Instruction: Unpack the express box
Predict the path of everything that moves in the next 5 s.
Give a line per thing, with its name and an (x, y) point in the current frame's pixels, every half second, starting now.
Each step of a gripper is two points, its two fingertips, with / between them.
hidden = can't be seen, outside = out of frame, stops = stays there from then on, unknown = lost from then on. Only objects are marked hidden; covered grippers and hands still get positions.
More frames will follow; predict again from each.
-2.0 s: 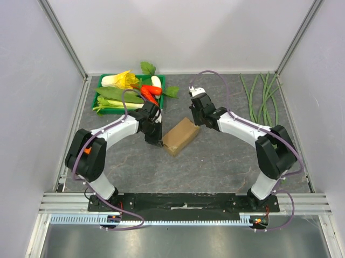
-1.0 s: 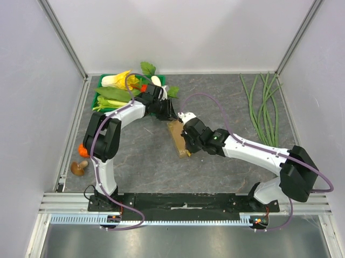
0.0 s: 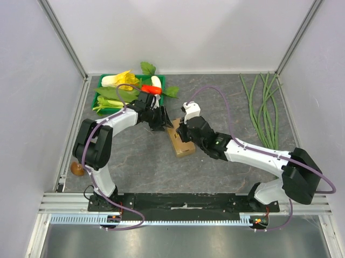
yellow utility knife: (180, 134) (176, 136) (176, 137) (176, 136) (176, 137) (176, 137) (176, 138) (177, 140) (177, 140) (178, 142) (175, 141)
robot's right gripper: (178, 129)/(179, 129) (175, 131)/(176, 131) (175, 132)/(176, 132) (175, 130)/(176, 130) (175, 131)/(176, 131) (175, 132)/(176, 132) (175, 133)/(176, 133) (175, 135)/(176, 134) (176, 135)/(177, 135) (177, 137)/(178, 137) (175, 136)/(176, 136)

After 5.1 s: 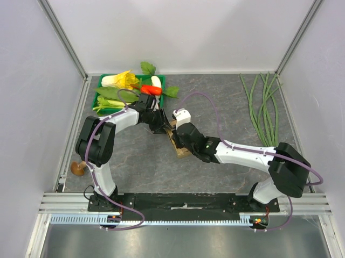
yellow utility knife: (175, 140) (176, 140) (175, 139) (178, 137) (180, 135) (176, 136) (176, 138) (178, 142) (182, 146) (185, 149) (186, 151)
robot's right gripper: (174, 136)/(175, 136) (175, 135)/(176, 135) (175, 134)/(176, 134) (177, 133)/(178, 133) (179, 130)/(180, 130) (175, 132)/(176, 132) (175, 133)/(176, 133) (179, 138)/(180, 138) (181, 141)/(181, 141) (185, 145)/(186, 145) (183, 147)/(184, 146)

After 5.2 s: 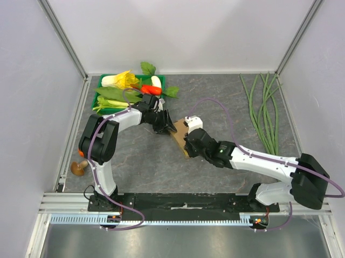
brown cardboard box: (184, 138) (184, 138) (183, 137) (183, 137) (181, 137) (180, 138) (181, 138) (182, 138) (186, 132) (189, 131) (190, 132)
yellow utility knife: (186, 151) (187, 146) (190, 136) (196, 129) (193, 138) (191, 139) (193, 130) (196, 121) (203, 132) (205, 134) (207, 129)
robot's left gripper: (170, 134)/(175, 131) (171, 135)/(176, 133) (168, 133)/(176, 131) (158, 129)/(166, 127) (163, 134)/(169, 133) (173, 120)/(179, 117) (155, 130)/(160, 128) (163, 152)/(166, 151) (167, 127)/(170, 126) (174, 117)/(180, 115) (170, 123)/(178, 120)
robot's right gripper: (186, 147)/(187, 147) (191, 148)/(191, 148) (183, 125)/(184, 125) (202, 119)/(203, 119) (193, 135)/(194, 134) (190, 140)/(191, 140) (201, 110)/(202, 110) (196, 114)/(197, 114) (207, 125)/(208, 125) (202, 132)/(203, 132) (206, 123)/(207, 123)

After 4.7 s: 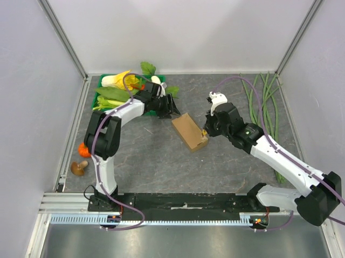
brown cardboard box: (190, 132) (190, 132) (190, 132) (190, 132) (183, 134) stops
yellow utility knife: (205, 132) (208, 127) (203, 124) (200, 122) (194, 120) (197, 116) (193, 127) (189, 143) (193, 144) (197, 141) (202, 136)
robot's left gripper: (172, 117)/(180, 114) (171, 131)/(179, 128) (178, 134)/(180, 133) (178, 135)/(179, 134) (174, 142)/(175, 141) (165, 141)/(167, 140) (158, 118)/(167, 116) (169, 113)/(176, 112) (172, 119)/(177, 118) (164, 128)/(169, 127) (160, 134)/(165, 133)
robot's right gripper: (205, 126)/(206, 126) (207, 122)/(208, 122) (201, 119)/(202, 119) (199, 118)/(200, 118) (195, 116)/(195, 115) (198, 112)/(199, 112) (193, 122)/(194, 122) (188, 139)/(189, 139) (192, 139)/(193, 139) (198, 135)/(199, 134) (201, 130)/(202, 130)

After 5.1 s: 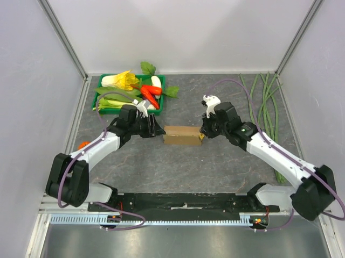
yellow utility knife: (202, 135) (208, 129) (210, 129) (210, 129) (210, 127) (208, 123) (206, 120) stops
robot's left gripper: (159, 133)/(165, 132) (176, 112)/(186, 119) (185, 126)/(191, 138) (184, 124)/(191, 138) (184, 128)/(190, 137) (183, 127)/(189, 136) stops
robot's right gripper: (202, 130)/(203, 129) (209, 124)/(210, 123) (211, 123)/(212, 123) (211, 124)/(212, 124) (212, 122)/(213, 122) (210, 119)/(211, 119) (209, 115)/(210, 115) (206, 116)/(207, 116) stops

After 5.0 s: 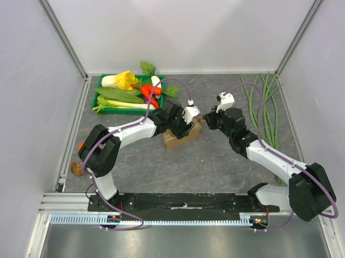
yellow utility knife: (203, 119) (205, 120) (204, 120) (203, 119) (203, 118) (203, 119) (205, 120) (206, 122) (206, 121) (207, 119) (210, 114)
robot's right gripper: (205, 115)/(206, 115) (207, 116)/(208, 116) (206, 115)/(207, 115) (205, 115)/(206, 115) (205, 114)/(206, 114) (205, 115)/(206, 115) (207, 116)/(208, 116) (210, 120)/(210, 120) (208, 118)/(208, 118) (207, 115)/(208, 115) (212, 112)/(213, 112)

